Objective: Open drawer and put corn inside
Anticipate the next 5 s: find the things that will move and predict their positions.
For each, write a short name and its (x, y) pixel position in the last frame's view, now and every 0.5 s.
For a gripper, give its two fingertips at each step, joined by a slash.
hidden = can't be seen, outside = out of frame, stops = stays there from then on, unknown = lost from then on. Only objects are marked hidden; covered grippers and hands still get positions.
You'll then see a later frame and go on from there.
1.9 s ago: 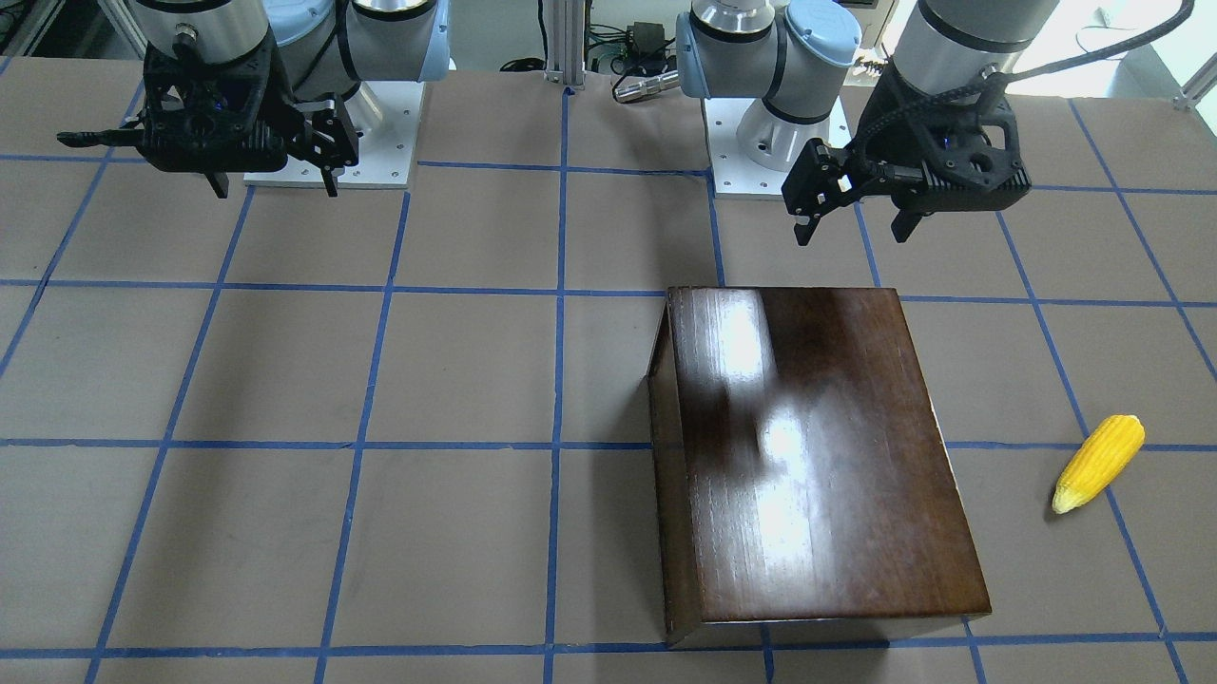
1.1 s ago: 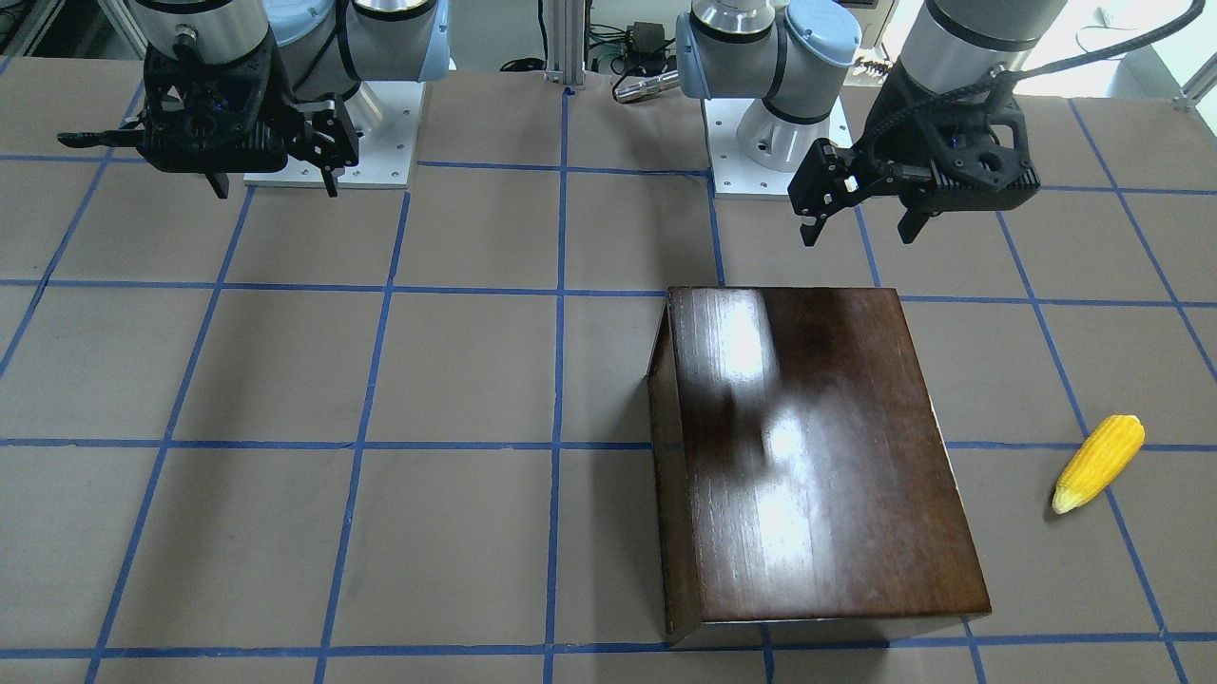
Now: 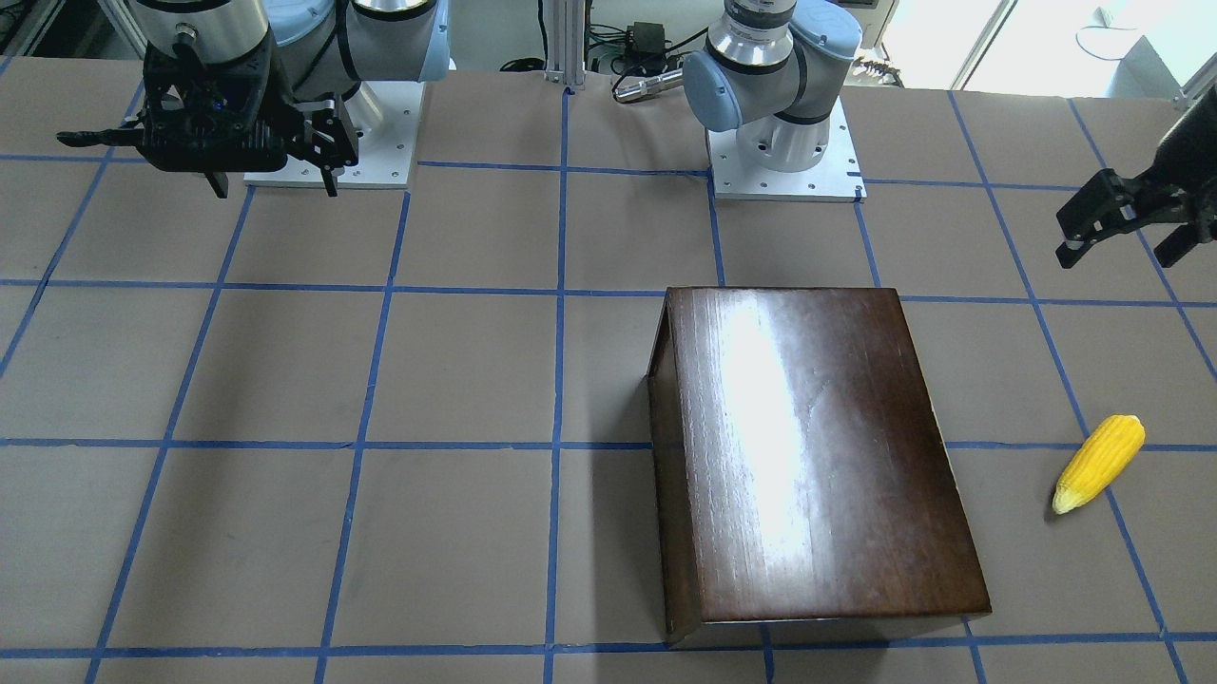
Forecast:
robot's left gripper: (1152, 263)/(1061, 264) (1167, 346)/(1079, 341) (1134, 420)/(1055, 415) (1063, 437)/(997, 430) (1011, 441)/(951, 430) (992, 446)/(932, 433) (981, 456)/(924, 443) (971, 462)/(916, 450) (970, 466)/(915, 454) (982, 468)/(927, 457) (994, 465)/(939, 455)

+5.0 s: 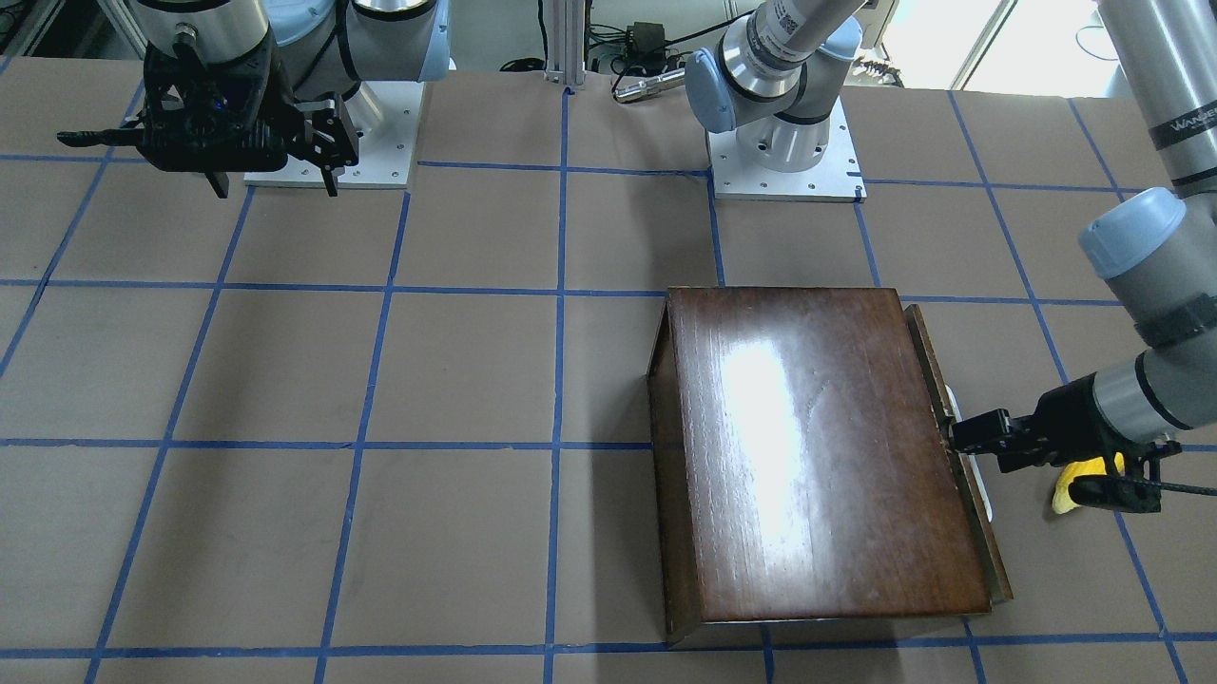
wooden drawer with pale interior: (865, 454) (886, 454) (903, 454) (920, 454) (937, 454) (950, 454) (960, 454) stops
robot's left gripper: (994, 465)/(939, 455) (1011, 459)/(956, 452) (1025, 456)/(971, 450) (1041, 451)/(989, 448) (1056, 446)/(1006, 444) (1074, 440)/(1024, 440) (1082, 437)/(1033, 437) (1120, 426)/(1066, 425) (1162, 422)/(1097, 418) (1169, 443)/(1098, 432) (1157, 454)/(1090, 445)

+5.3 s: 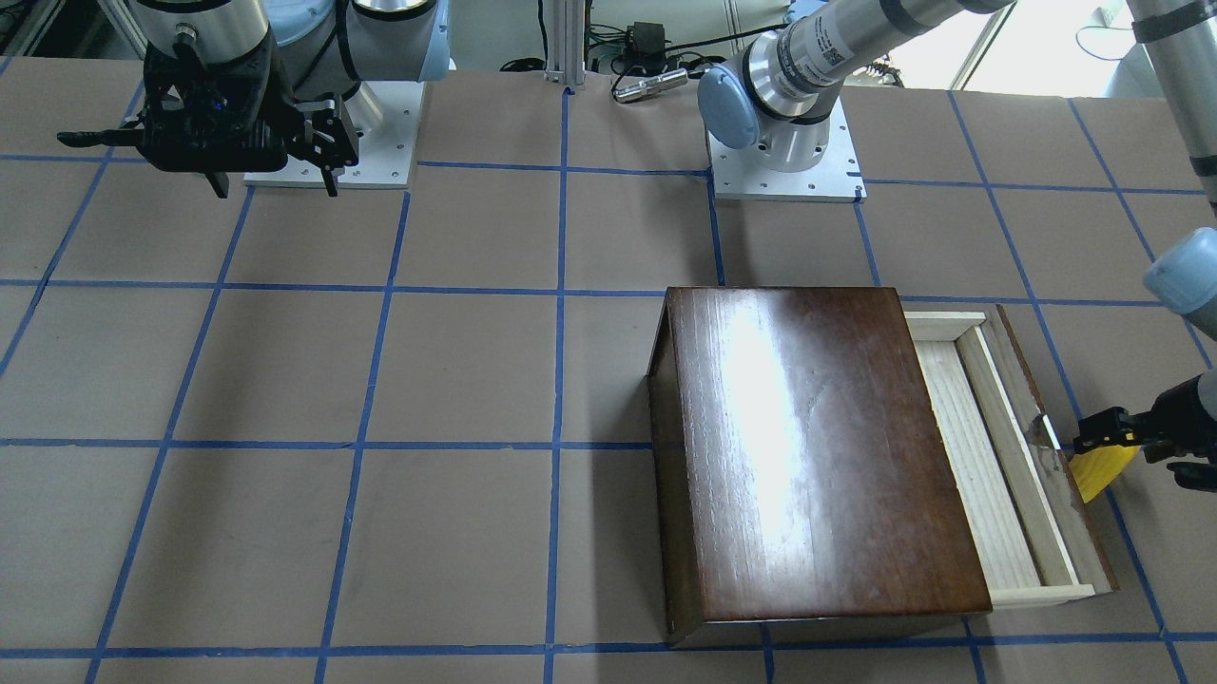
yellow corn cob: (1099, 462) (1098, 467) (1099, 471) (1105, 471) (1122, 463) (1145, 451) (1168, 440) (1155, 427) (1119, 414) (1073, 413) (1024, 426)
robot's left gripper: (1143, 455)/(1078, 447) (1130, 454)/(1067, 447) (1124, 459)/(1062, 452) (1109, 460)/(1066, 455) (1089, 458)/(1085, 457) (1090, 458)/(1087, 457) (1124, 445)/(1121, 445) (1149, 396)/(1145, 396) (1103, 391)/(1099, 391) (1014, 412)/(1010, 411) (1000, 417)/(980, 415)

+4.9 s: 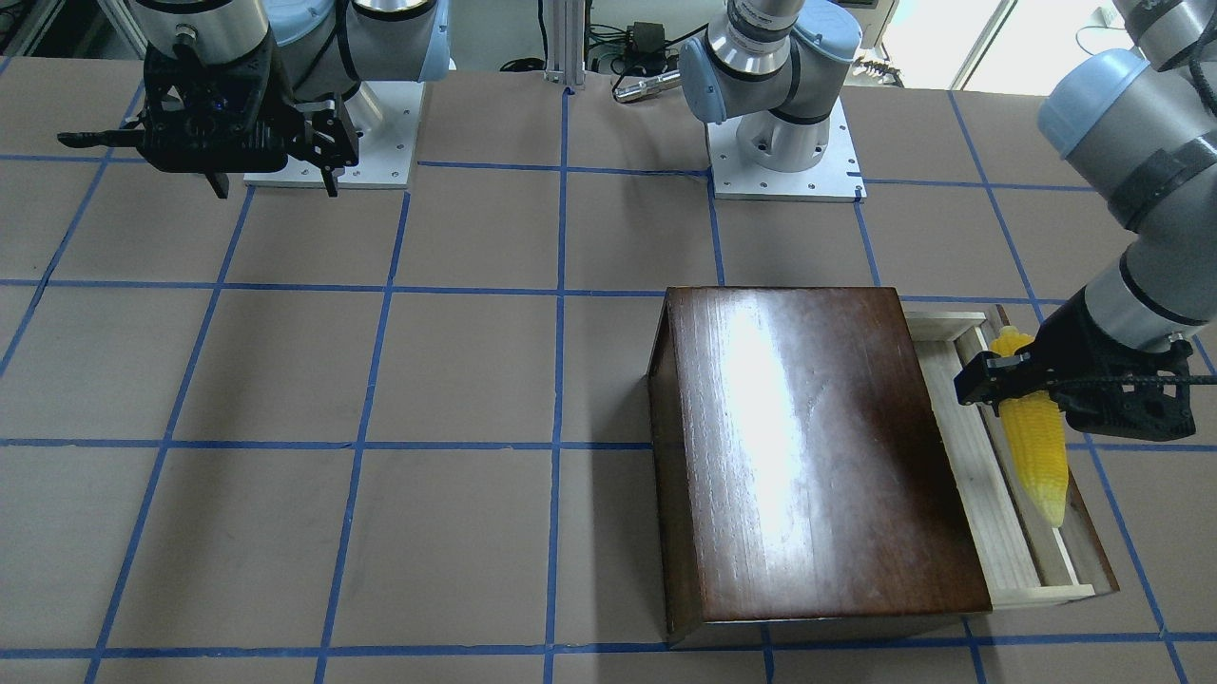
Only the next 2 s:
yellow corn cob: (1031, 426) (1008, 428) (986, 431) (978, 427) (976, 424)
robot's left gripper: (993, 417)/(987, 416) (1029, 416)/(961, 408) (1035, 401)/(954, 393) (974, 350)/(886, 343) (864, 310)/(771, 297)

